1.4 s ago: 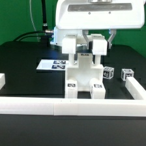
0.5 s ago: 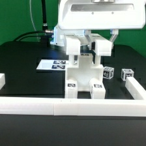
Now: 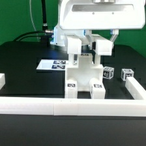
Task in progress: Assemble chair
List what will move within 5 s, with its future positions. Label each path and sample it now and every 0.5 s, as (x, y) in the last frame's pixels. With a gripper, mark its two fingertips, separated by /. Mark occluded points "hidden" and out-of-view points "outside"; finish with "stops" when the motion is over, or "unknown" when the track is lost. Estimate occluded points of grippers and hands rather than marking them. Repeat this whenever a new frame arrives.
white chair back with rear legs: (87, 43) (87, 43) (86, 44) (84, 43) (84, 44) (84, 47) (81, 55) (80, 57) stops
white chair seat with front legs: (85, 77) (84, 77) (84, 77) (83, 77) (84, 77) (83, 77) (80, 72) (78, 71) (78, 70) stops
gripper: (95, 49)/(106, 49) (95, 49)/(106, 49) (94, 49)/(106, 49) (92, 48)/(104, 48) (94, 50)/(106, 50) (93, 52)/(104, 52) (87, 56)/(107, 56) (83, 56)/(109, 57) (82, 51)/(108, 51) (76, 45)/(102, 44) (75, 43)/(100, 42)

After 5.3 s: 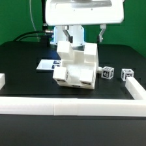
white chair back with rear legs: (79, 56) (79, 55) (79, 57) (84, 60) stops
white chair seat with front legs: (77, 70) (78, 71) (79, 76) (85, 78) stops
gripper: (71, 42)/(95, 42) (63, 46)/(87, 46) (63, 54)/(88, 55) (69, 54)/(96, 55) (75, 40)/(102, 40) (98, 44)/(125, 42) (106, 46)/(133, 44) (118, 47)/(144, 46) (125, 55)/outside (124, 59)/outside (125, 68)/outside

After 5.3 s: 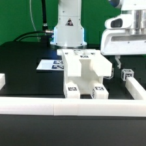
white cube nut with tags: (128, 75) (128, 75) (128, 75) (132, 68) (131, 53) (123, 35) (111, 26) (107, 29) (103, 38) (101, 42) (100, 45)
gripper: (123, 70)/(145, 70) (122, 73)/(144, 73) (122, 76)/(137, 76) (126, 73)/(135, 73) (125, 45)/(135, 44) (123, 42)/(133, 41) (106, 28)/(117, 26) (94, 34)/(104, 33) (95, 39)/(104, 39) (95, 45)/(105, 45) (93, 48)/(102, 47)

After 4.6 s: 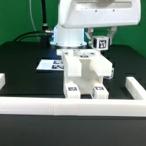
white chair back with rear legs: (84, 60) (84, 60) (84, 60) (85, 60) (85, 60) (85, 60) (85, 60) (87, 60) (89, 61) stops
white chair seat with front legs: (85, 78) (85, 78) (85, 78) (85, 78) (85, 78) (85, 78) (85, 78) (87, 78) (89, 78) stops
white cube nut with tags: (101, 43) (99, 46) (99, 47) (99, 47) (99, 47) (99, 47) (99, 47) (100, 47) (101, 48) stops
gripper: (94, 46)/(104, 45) (93, 48)/(102, 47) (93, 50)/(102, 49) (93, 50)/(103, 49) (93, 49)/(103, 49) (93, 49)/(103, 49) (93, 49)/(104, 50) (96, 49)/(105, 50) (97, 49)/(107, 50) (90, 49)/(115, 50) (93, 50)/(118, 49)

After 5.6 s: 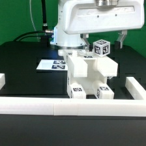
white chair back with rear legs: (89, 61) (89, 61) (90, 61) (91, 61) (93, 61) (96, 61) stops
white chair seat with front legs: (89, 78) (89, 78) (90, 78) (91, 78) (92, 78) (96, 79) stops
white cube nut with tags: (102, 48) (103, 48) (104, 48) (105, 48) (105, 49) (108, 49) (109, 49) (110, 49) (111, 49) stops
gripper: (91, 51)/(115, 48) (98, 50)/(108, 49) (98, 50)/(108, 49) (99, 50)/(110, 50) (101, 50)/(111, 51) (106, 50)/(114, 51) (104, 50)/(118, 51) (100, 50)/(126, 50) (98, 51)/(124, 50) (102, 51)/(120, 50) (106, 51)/(116, 50)

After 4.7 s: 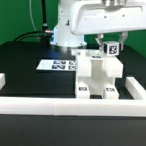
white chair back with rear legs: (97, 61) (97, 61) (99, 61) (101, 62) (102, 62) (102, 62) (102, 62) (102, 62) (102, 62) (103, 63) (104, 63)
white chair seat with front legs: (96, 78) (96, 78) (98, 79) (101, 79) (102, 79) (102, 79) (102, 79) (101, 79) (100, 79) (101, 80) (102, 80)
white cube nut with tags: (111, 49) (111, 49) (113, 49) (115, 50) (116, 50) (117, 50) (117, 50) (117, 50) (116, 50) (117, 51) (118, 52)
gripper: (104, 51)/(117, 50) (106, 51)/(116, 50) (106, 51)/(116, 51) (110, 51)/(119, 52) (109, 51)/(123, 53) (105, 52)/(131, 52) (103, 52)/(130, 51) (107, 52)/(123, 52) (110, 53)/(120, 52) (112, 53)/(123, 53) (115, 54)/(124, 54)

